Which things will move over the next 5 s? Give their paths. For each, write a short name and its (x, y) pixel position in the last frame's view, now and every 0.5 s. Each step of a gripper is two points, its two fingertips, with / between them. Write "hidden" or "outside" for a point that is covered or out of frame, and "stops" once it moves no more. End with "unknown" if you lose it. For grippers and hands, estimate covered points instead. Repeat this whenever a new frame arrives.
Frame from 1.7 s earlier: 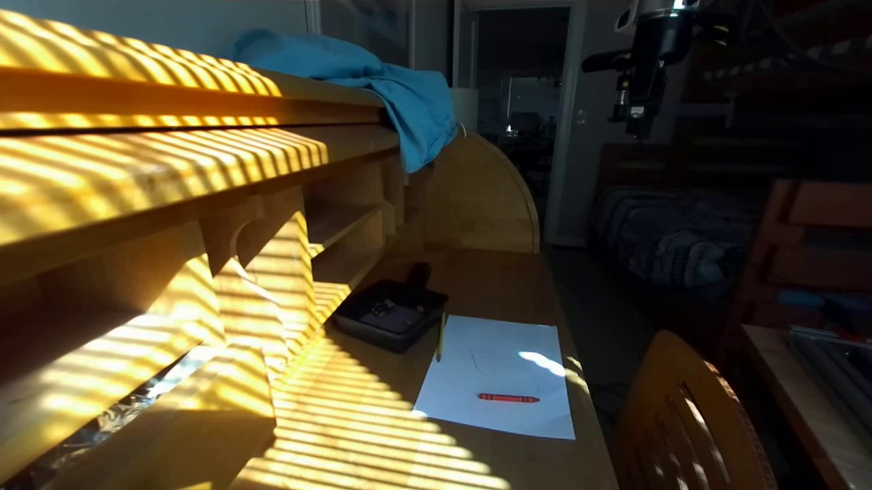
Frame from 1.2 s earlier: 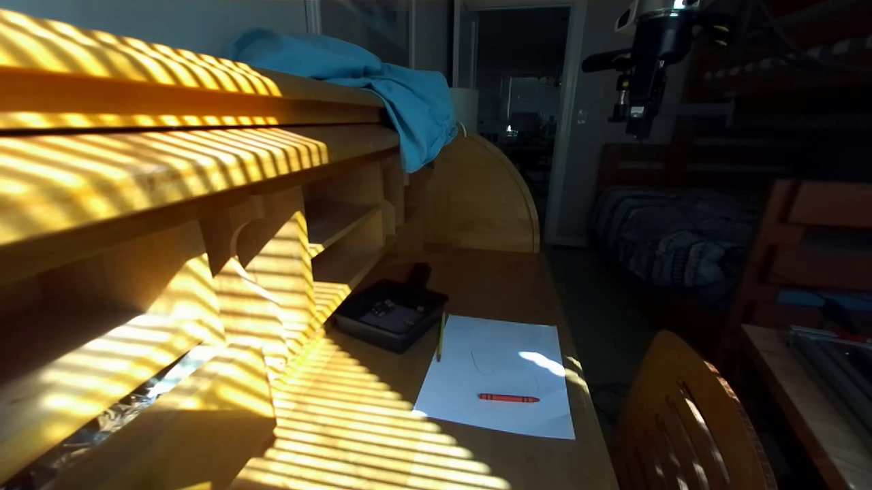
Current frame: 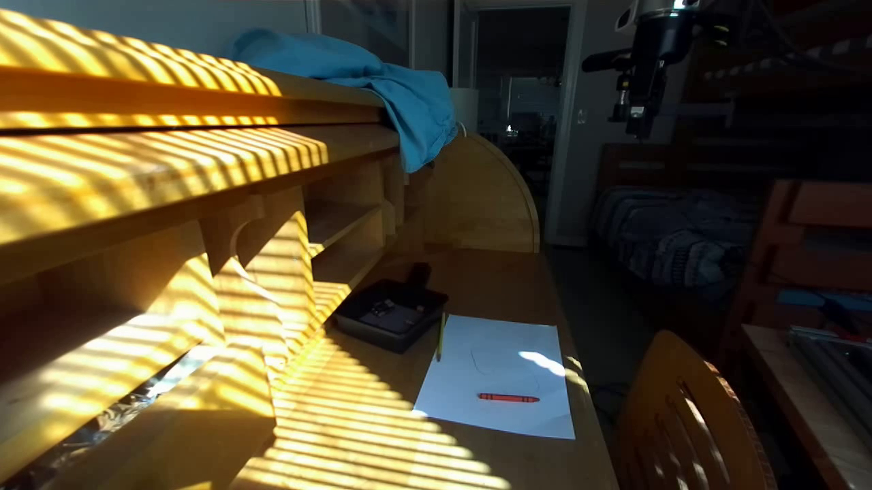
gripper: (640, 137)/(631, 134) (623, 126)/(622, 130) (574, 122)/(576, 129) (544, 130)/(547, 136) (516, 138)/(523, 145) (511, 138)/(518, 146) (491, 152)/(494, 161) (459, 171)/(460, 178) (465, 187)/(471, 193) (467, 206)/(476, 215) (467, 207)/(476, 216)

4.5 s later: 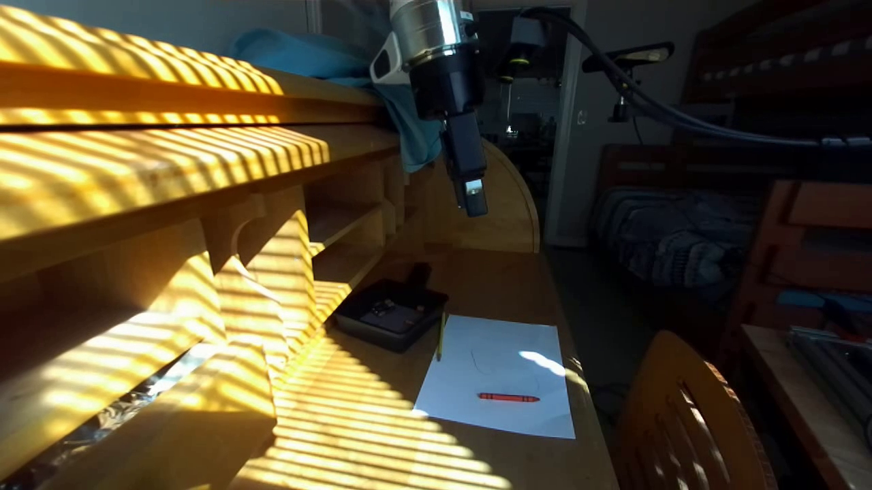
gripper: (467, 206)/(476, 215) (467, 207)/(476, 216) (469, 242)/(478, 262) (486, 303)/(484, 349) (509, 320)/(518, 377) (515, 321)/(532, 379) (520, 322)/(537, 379) (523, 313)/(539, 366) (498, 329)/(503, 378) (498, 359)/(499, 407) (517, 368)/(518, 415)

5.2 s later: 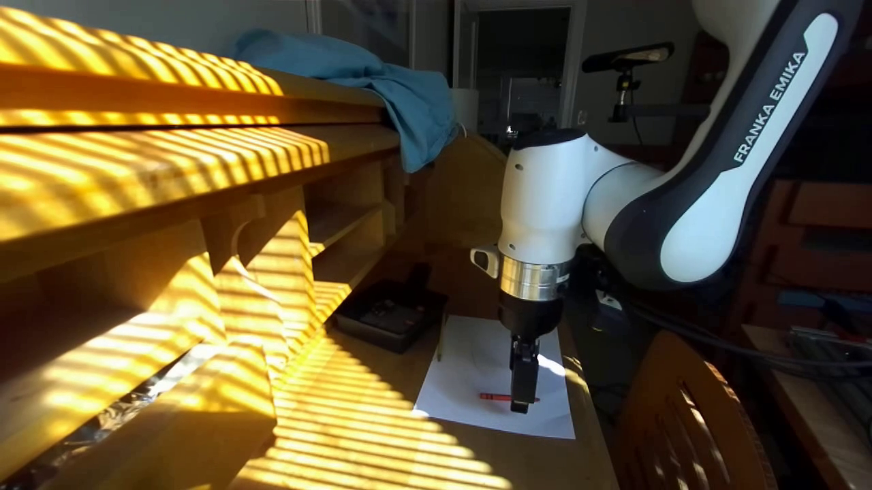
yellow pencil: (441, 336) (441, 336) (441, 336) (441, 335) (442, 329) (443, 328) (453, 329) stops
gripper: (518, 362)/(517, 406) (508, 356)/(507, 398) (498, 364)/(499, 408) (492, 378)/(495, 413) (488, 383)/(489, 405) (487, 387)/(487, 399) (485, 389)/(486, 393) (486, 383)/(486, 398) (486, 388)/(486, 393) (486, 388)/(486, 392) (484, 380)/(484, 384)

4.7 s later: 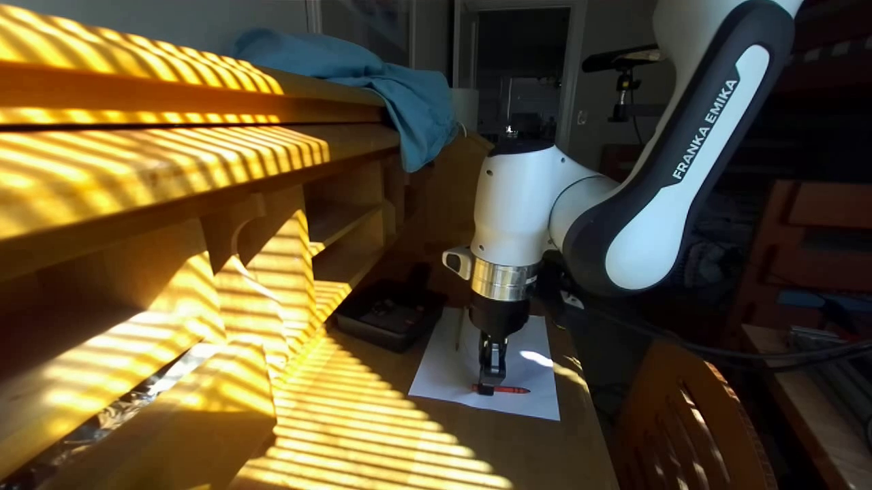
red crayon: (501, 388) (503, 375) (505, 363) (507, 351) (511, 349) (509, 341) (507, 325) (510, 322) (518, 316) (502, 309) (483, 322)
gripper: (486, 386)/(486, 390) (485, 374)/(485, 378) (489, 353)/(488, 357) (492, 346)/(491, 350) (497, 343)/(496, 347) (496, 332)/(494, 336) (493, 317)/(491, 320) (494, 313)/(492, 316) (506, 306)/(503, 310) (501, 299)/(498, 302) (475, 308)/(472, 312)

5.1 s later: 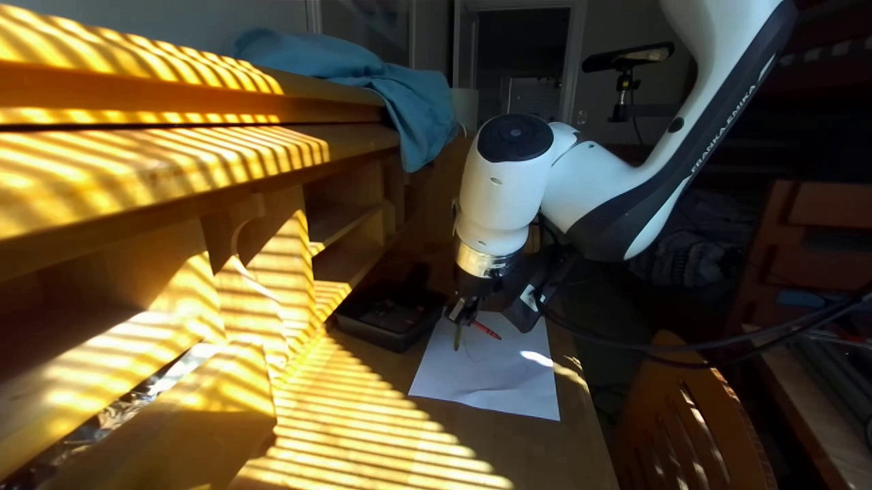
gripper: (468, 316)/(465, 319) (460, 323)/(458, 327) (456, 315)/(453, 319) (452, 313)/(449, 317) (461, 311)/(458, 315) (468, 299)/(465, 303) (468, 295)/(465, 299) (463, 296)/(461, 300) (469, 288)/(466, 292) (466, 278)/(463, 282) (443, 268)/(440, 272)

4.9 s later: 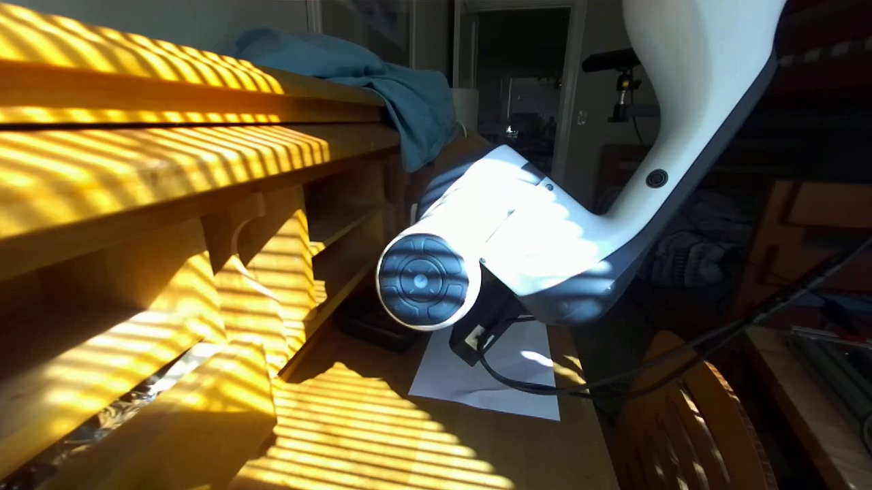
red crayon: hidden hidden hidden hidden hidden hidden (384, 346) (384, 359) (384, 371) stops
gripper: (451, 269)/(448, 273) (422, 273)/(418, 276) (401, 297)/(397, 300) (403, 314)/(400, 317) (402, 320)/(398, 324) (394, 326)/(391, 330) (388, 335)/(385, 339) (386, 346)/(383, 351) (385, 356)/(382, 361) stops

